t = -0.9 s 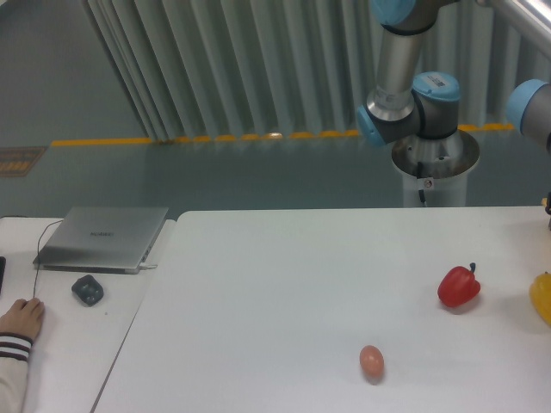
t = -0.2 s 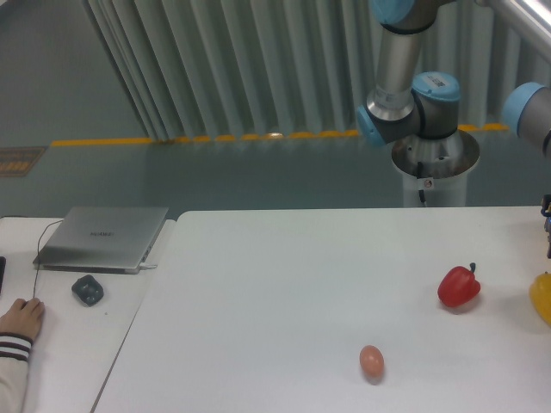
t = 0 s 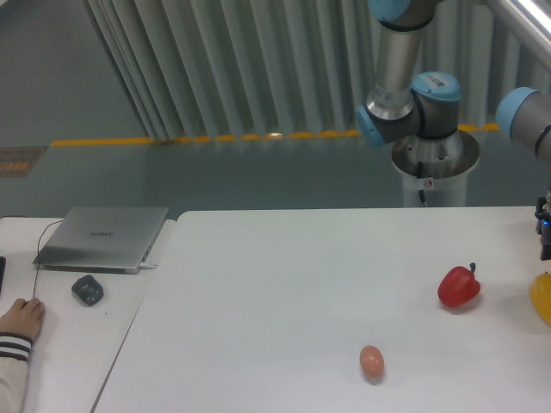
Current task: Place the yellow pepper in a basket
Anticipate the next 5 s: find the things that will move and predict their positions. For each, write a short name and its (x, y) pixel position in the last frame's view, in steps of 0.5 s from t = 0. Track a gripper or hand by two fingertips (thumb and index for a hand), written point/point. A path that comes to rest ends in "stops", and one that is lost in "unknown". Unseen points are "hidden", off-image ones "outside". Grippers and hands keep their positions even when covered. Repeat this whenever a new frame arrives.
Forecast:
human hand: (4, 316)/(20, 300) (4, 315)/(18, 300) (2, 314)/(13, 298) (0, 313)/(9, 297) (0, 313)/(9, 297) (1, 313)/(10, 296) (1, 313)/(11, 296) (1, 313)/(11, 296) (0, 313)/(9, 298) (0, 313)/(9, 298) (1, 314)/(13, 295)
gripper: outside/(549, 262) outside/(522, 261) outside/(524, 271) outside/(525, 288) outside/(536, 290) outside/(534, 294) outside/(540, 295) outside/(540, 295) outside/(518, 284) outside outside

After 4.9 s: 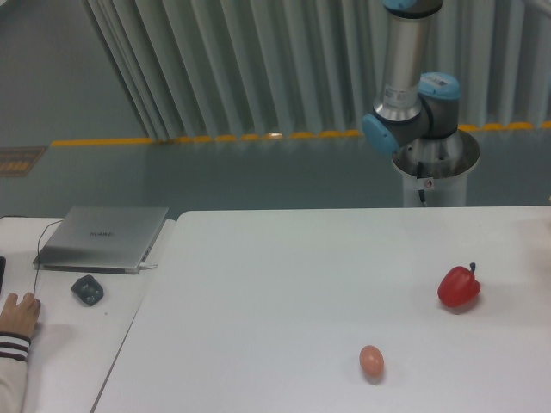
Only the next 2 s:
human hand: (1, 314)/(13, 294) (1, 316)/(14, 297) (2, 318)/(14, 300) (5, 311)/(21, 300) (7, 316)/(24, 299)

